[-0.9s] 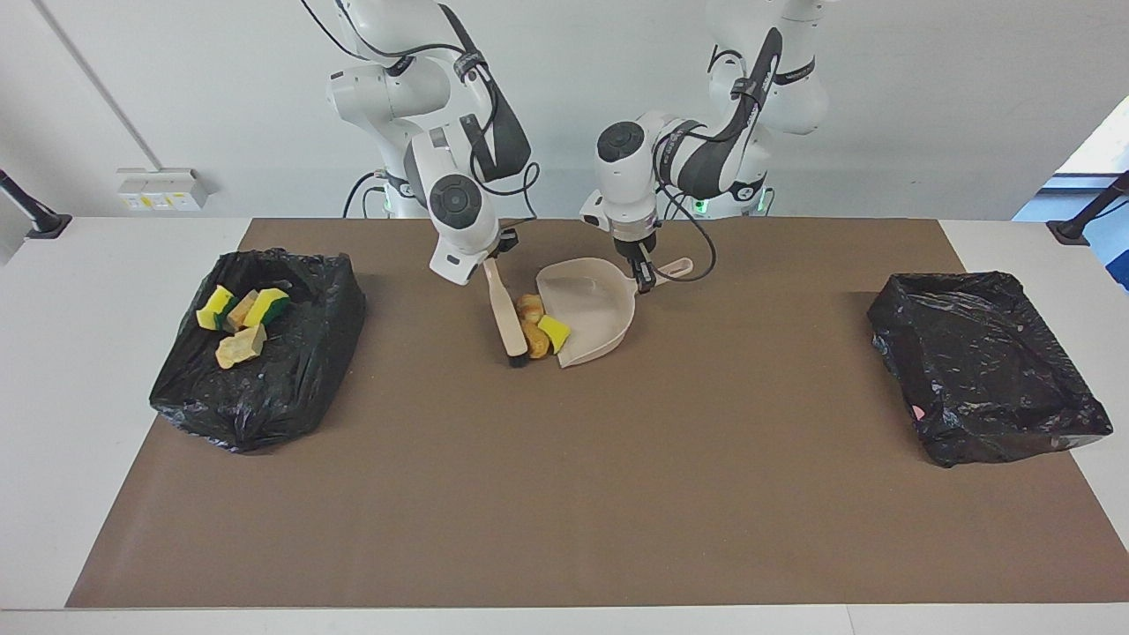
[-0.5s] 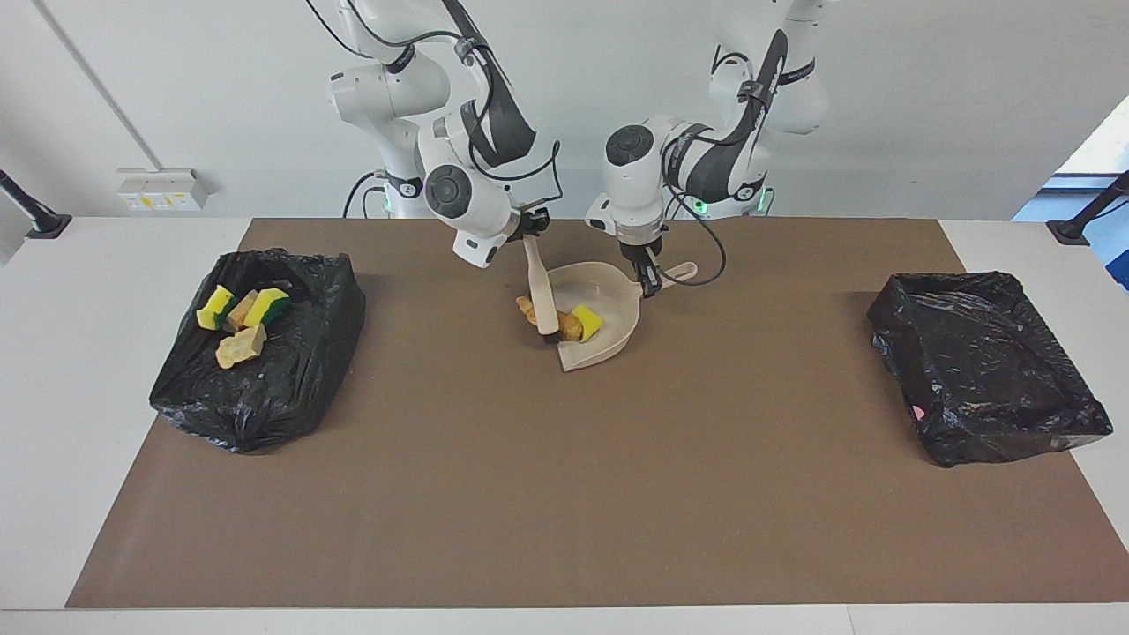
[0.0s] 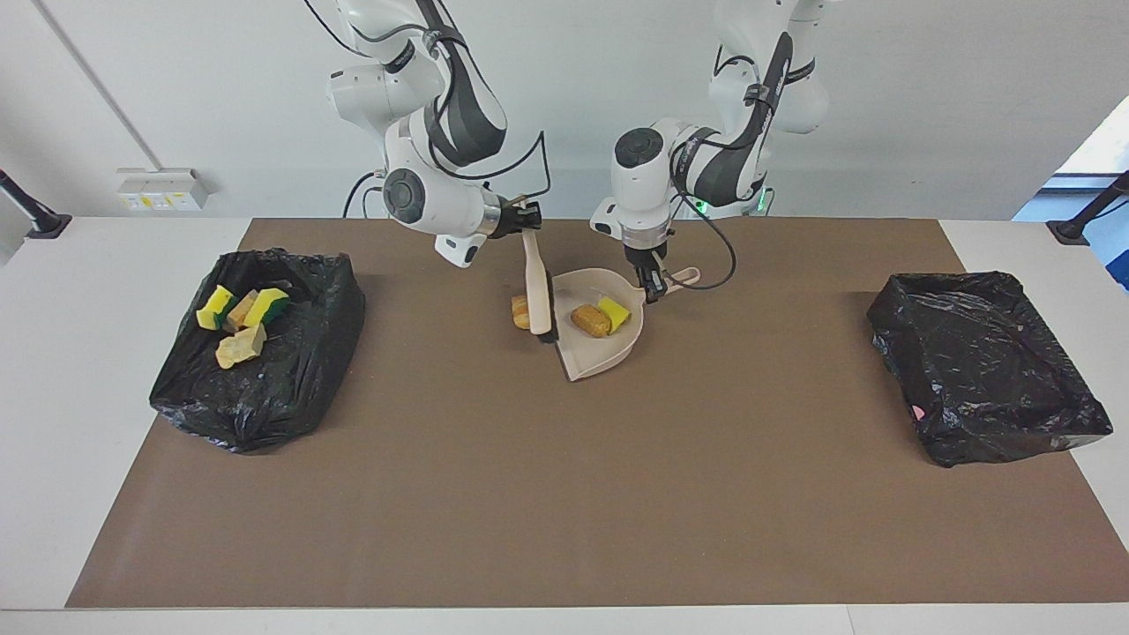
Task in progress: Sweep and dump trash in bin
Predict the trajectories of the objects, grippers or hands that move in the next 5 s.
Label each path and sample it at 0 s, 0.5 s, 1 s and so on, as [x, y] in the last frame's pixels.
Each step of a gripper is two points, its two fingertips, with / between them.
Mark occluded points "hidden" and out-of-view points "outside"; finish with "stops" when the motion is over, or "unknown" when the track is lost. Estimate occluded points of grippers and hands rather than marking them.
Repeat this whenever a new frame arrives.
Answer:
beige hand brush: [536, 284] [472, 284] [522, 272] [563, 260] [566, 243] [534, 238] [542, 245] [563, 258] [564, 260] [557, 265] [557, 269]
beige dustpan: [602, 317] [602, 317] [608, 310] [609, 309] [614, 307] [650, 309] [774, 313] [964, 300] [1062, 295] [1079, 294] [1080, 292]
yellow sponge piece: [614, 312] [614, 312] [621, 303] [627, 300] [631, 301] [666, 307] [794, 308] [986, 290] [1094, 279] [1058, 290] [991, 306]
brown oval nugget: [591, 319] [591, 319] [598, 310] [608, 309] [613, 309] [646, 312] [774, 314] [969, 298] [1066, 290] [1047, 320] [1015, 365]
golden lumpy pastry: [524, 312] [524, 312] [542, 314] [580, 311] [587, 308] [619, 308] [745, 311] [935, 299] [1029, 297] [1005, 324] [956, 358]
robot's left gripper: [645, 290]/[650, 301] [645, 289]/[651, 301] [653, 280]/[658, 292] [654, 279]/[660, 291] [658, 281]/[663, 293] [688, 294]/[692, 307] [826, 293]/[833, 306] [1040, 258]/[1057, 270] outside outside outside
robot's right gripper: [526, 228]/[537, 225] [474, 229]/[486, 229] [519, 217]/[530, 216] [568, 201]/[578, 199] [576, 177]/[586, 174] [517, 186]/[529, 184] [543, 197]/[555, 196] [564, 216]/[575, 216] [560, 219]/[571, 219] [553, 221]/[564, 221] [545, 224]/[556, 224]

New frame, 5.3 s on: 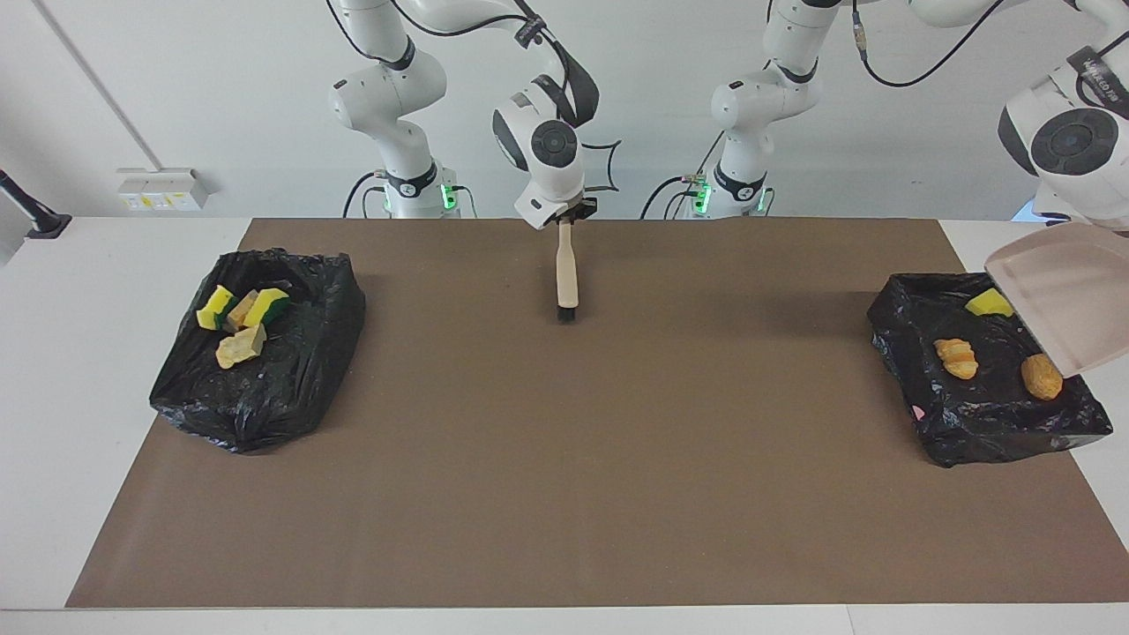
beige dustpan: [1074, 295] [926, 336] [733, 383] [649, 417] [590, 432] [562, 423] stops
robot's left gripper: outside [983, 285]/[999, 299] [765, 323]/[781, 332] [654, 350]/[672, 355] [583, 378]/[600, 379] [548, 364]/[565, 364] [541, 359]/[583, 358] [655, 300]/[713, 300] [814, 208]/[879, 216] [848, 183]/[916, 189] [858, 183]/[926, 189]
robot's right gripper: [559, 221]/[571, 221] [557, 225]/[577, 225] [538, 237]/[583, 234] [460, 257]/[513, 257] [323, 234]/[383, 233] [232, 202]/[295, 203] [219, 201]/[285, 203] stops

